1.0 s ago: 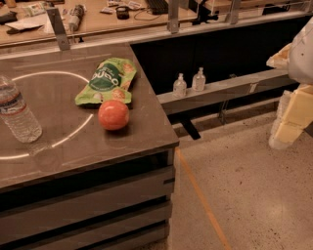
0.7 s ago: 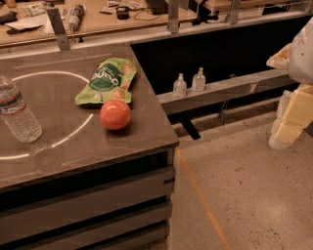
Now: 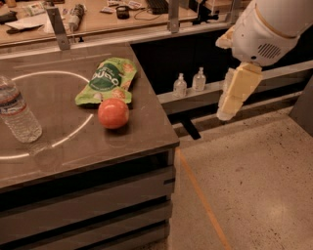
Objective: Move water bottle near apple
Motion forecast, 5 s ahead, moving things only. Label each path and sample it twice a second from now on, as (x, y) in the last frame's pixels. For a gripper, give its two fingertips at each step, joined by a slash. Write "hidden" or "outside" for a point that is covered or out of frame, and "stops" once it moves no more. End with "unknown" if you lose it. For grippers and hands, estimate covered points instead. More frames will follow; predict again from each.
clear plastic water bottle: (16, 109) (16, 109) (16, 109) (16, 109) (16, 109) (16, 109) (16, 109) (11, 115) (6, 121) (32, 109) (75, 99)
robot gripper: (224, 117)/(222, 106) (173, 96)/(173, 90) (122, 82)/(125, 86) (75, 88)/(78, 82) (41, 98)/(43, 88) (22, 105)/(24, 94) (6, 108)/(8, 97) (3, 104)/(4, 93) (0, 100)/(0, 89) (31, 95)/(30, 83) (89, 88)/(86, 76)

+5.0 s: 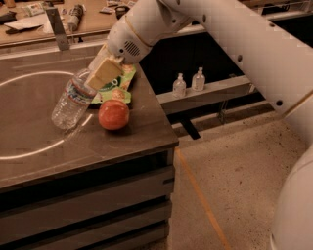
clear plastic water bottle: (75, 99) (82, 94) (89, 90) (92, 88) (87, 90) (82, 93) (79, 95) (79, 97) (80, 101) (84, 120) (76, 155)
robot gripper: (89, 88)/(86, 76) (94, 84)/(90, 72) (100, 80)/(95, 68) (102, 78)/(96, 67) (95, 80)/(89, 69) (89, 82)/(82, 71) (85, 85)/(79, 73) (84, 89)/(78, 75) (87, 100)/(81, 82) (89, 103)/(84, 90) (87, 104)/(83, 92)

